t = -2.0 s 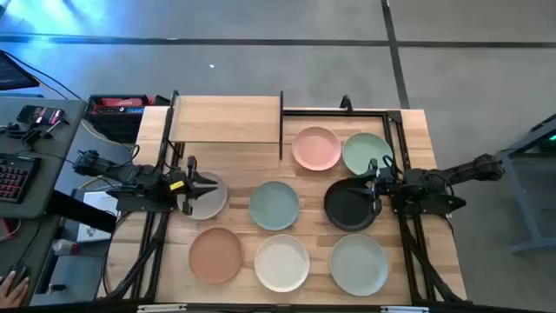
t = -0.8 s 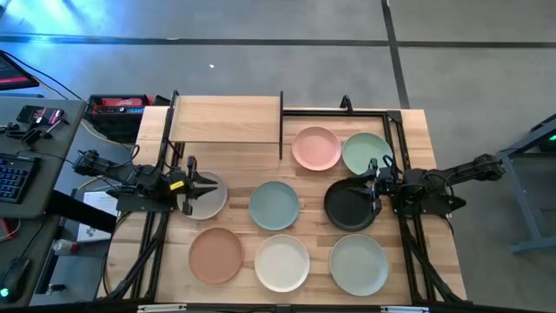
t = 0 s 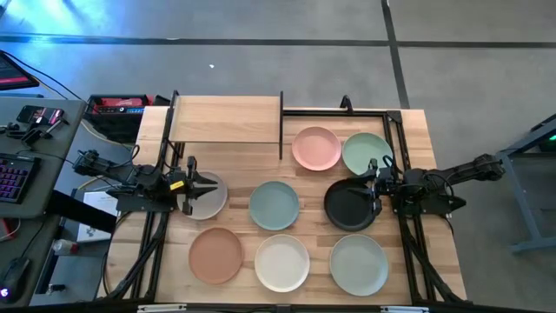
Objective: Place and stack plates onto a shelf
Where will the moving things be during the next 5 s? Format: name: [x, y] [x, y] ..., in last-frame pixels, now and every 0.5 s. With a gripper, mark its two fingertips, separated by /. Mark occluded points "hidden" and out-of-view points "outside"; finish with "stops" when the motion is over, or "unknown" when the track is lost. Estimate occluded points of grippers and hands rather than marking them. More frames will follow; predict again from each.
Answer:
robot's left gripper: [218, 184]/[218, 188] [218, 181]/[218, 185] [218, 181]/[218, 184] [217, 180]/[217, 182] [216, 177]/[215, 180] [214, 171]/[214, 173] [210, 159]/[210, 161] [200, 147]/[200, 149] [204, 137]/[205, 139] [217, 131]/[218, 133] [229, 142]/[230, 145]
robot's right gripper: [347, 189]/[347, 180] [347, 188]/[347, 180] [347, 188]/[347, 180] [347, 188]/[347, 180] [347, 187]/[347, 180] [347, 184]/[347, 177] [363, 159]/[365, 151] [382, 132]/[386, 124] [382, 115]/[389, 107] [365, 112]/[372, 103] [330, 142]/[333, 132]

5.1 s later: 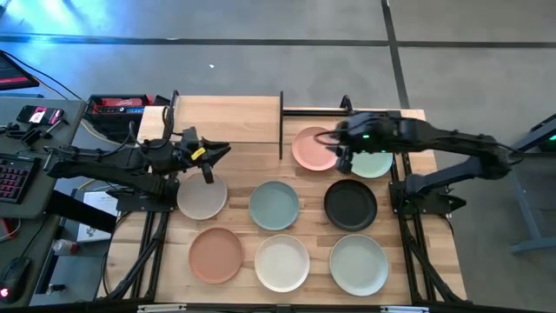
pink plate: [316, 149] [316, 149] [316, 149] [316, 149] [316, 149] [316, 149] [316, 149] [314, 150] [317, 147] [318, 129] [318, 101]
robot's right gripper: [325, 148]/[328, 139] [315, 166]/[316, 157] [311, 174]/[313, 166] [312, 175]/[314, 167] [313, 174]/[315, 166] [313, 174]/[315, 168] [314, 171]/[314, 171] [310, 170]/[310, 170] [311, 166]/[311, 166] [312, 152]/[312, 152] [306, 121]/[306, 121]

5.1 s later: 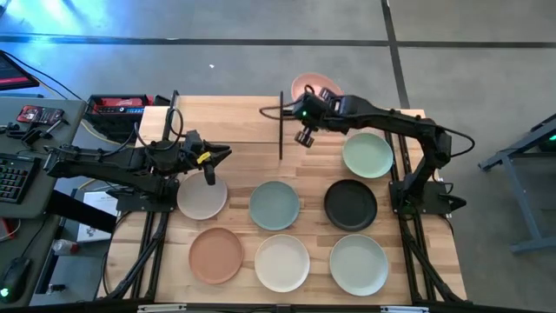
pink plate: [318, 97] [288, 65] [254, 81] [247, 101] [247, 109] [249, 115] stops
robot's left gripper: [230, 148]/[232, 150] [231, 149]/[232, 152] [232, 152]/[233, 155] [232, 152]/[233, 155] [232, 152]/[233, 155] [232, 153]/[233, 155] [232, 153]/[233, 156] [232, 153]/[233, 156] [232, 153]/[233, 156] [232, 156]/[233, 159] [232, 162]/[233, 165]
robot's right gripper: [305, 116]/[305, 116] [283, 92]/[283, 92] [259, 112]/[259, 112] [255, 128]/[255, 128] [256, 138]/[256, 138] [258, 142]/[258, 142] [259, 141]/[259, 141] [260, 142]/[259, 140] [258, 143]/[256, 138] [275, 146]/[275, 141] [294, 168]/[297, 163]

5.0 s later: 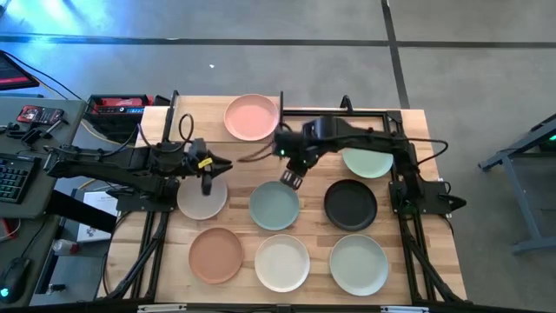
black plate: [350, 205] [350, 205] [350, 205] [350, 205] [350, 205] [350, 207] [351, 209] [345, 205] [335, 191] [327, 178] [316, 167]
robot's left gripper: [232, 164]/[233, 167] [233, 184]/[233, 187] [241, 186]/[241, 189] [241, 186]/[241, 189] [241, 186]/[241, 189] [241, 186]/[241, 189] [241, 185]/[241, 189] [241, 185]/[241, 189] [241, 185]/[241, 188] [238, 184]/[239, 186] [238, 181]/[240, 183]
robot's right gripper: [294, 169]/[297, 165] [293, 185]/[297, 181] [302, 207]/[307, 204] [322, 220]/[326, 218] [329, 222]/[333, 220] [333, 222]/[337, 220] [335, 222]/[336, 222] [324, 218]/[324, 218] [318, 204]/[318, 204] [310, 193]/[310, 193] [309, 191]/[309, 191]

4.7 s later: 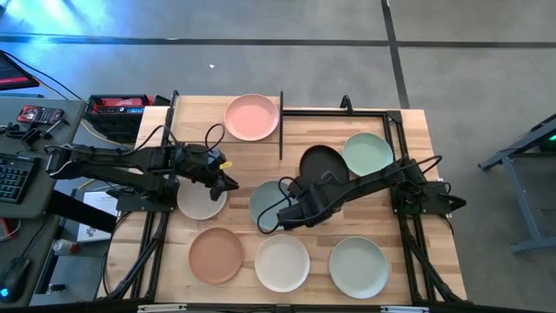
black plate: [324, 173] [310, 163] [300, 167] [289, 170] [279, 174] [280, 175] [281, 175] [280, 174] [278, 173] [275, 172] [269, 150]
robot's left gripper: [238, 184]/[239, 187] [241, 180]/[243, 181] [246, 168]/[247, 169] [235, 154]/[237, 155] [244, 164]/[246, 164] [246, 163]/[248, 164] [250, 167]/[253, 167] [254, 170]/[255, 170] [254, 168]/[254, 168] [251, 167]/[251, 167] [246, 148]/[246, 148]
robot's right gripper: [310, 192]/[310, 192] [302, 188]/[302, 188] [294, 184]/[294, 184] [295, 190]/[295, 190] [296, 197]/[296, 197] [298, 200]/[298, 200] [297, 197]/[297, 197] [297, 195]/[297, 195] [296, 194]/[296, 194] [297, 193]/[294, 186] [297, 190]/[295, 181]

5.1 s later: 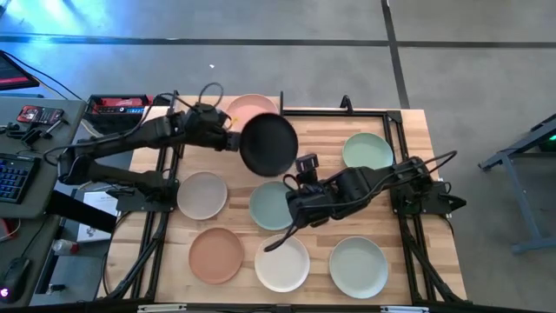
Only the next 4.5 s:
black plate: [268, 144] [257, 106] [246, 77] [244, 87] [247, 100] [249, 105] [248, 108] [248, 109] [249, 112] [251, 116]
robot's left gripper: [244, 142]/[244, 142] [234, 108]/[234, 108] [223, 81]/[223, 81] [217, 85]/[217, 85] [221, 100]/[221, 100] [224, 105]/[224, 105] [223, 108]/[223, 108] [223, 108]/[223, 108] [223, 108]/[225, 108] [229, 108]/[231, 108]
robot's right gripper: [298, 188]/[296, 179] [298, 183]/[297, 173] [296, 169]/[297, 160] [295, 164]/[297, 154] [296, 162]/[297, 152] [297, 152]/[299, 142] stops

